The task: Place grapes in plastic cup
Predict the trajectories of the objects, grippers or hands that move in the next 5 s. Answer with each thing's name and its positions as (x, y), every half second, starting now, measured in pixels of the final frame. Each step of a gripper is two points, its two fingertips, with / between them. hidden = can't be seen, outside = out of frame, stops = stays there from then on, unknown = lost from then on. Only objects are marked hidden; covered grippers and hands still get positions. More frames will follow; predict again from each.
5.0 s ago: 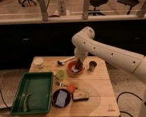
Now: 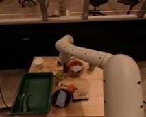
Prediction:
robot's right gripper: (65, 66)/(64, 66) (66, 66)/(65, 66) (66, 66)/(65, 66) (66, 66)/(65, 66) (66, 66)/(65, 66) (66, 66)/(65, 66) (66, 66)/(65, 66) (66, 66)/(65, 66) (66, 66)/(64, 66) (64, 65)/(63, 65) (62, 66)/(61, 66)

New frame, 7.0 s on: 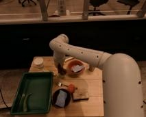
bunch of red grapes: (61, 70) (61, 69) (52, 69) stops
green plastic cup: (60, 75) (60, 74) (58, 71) stops

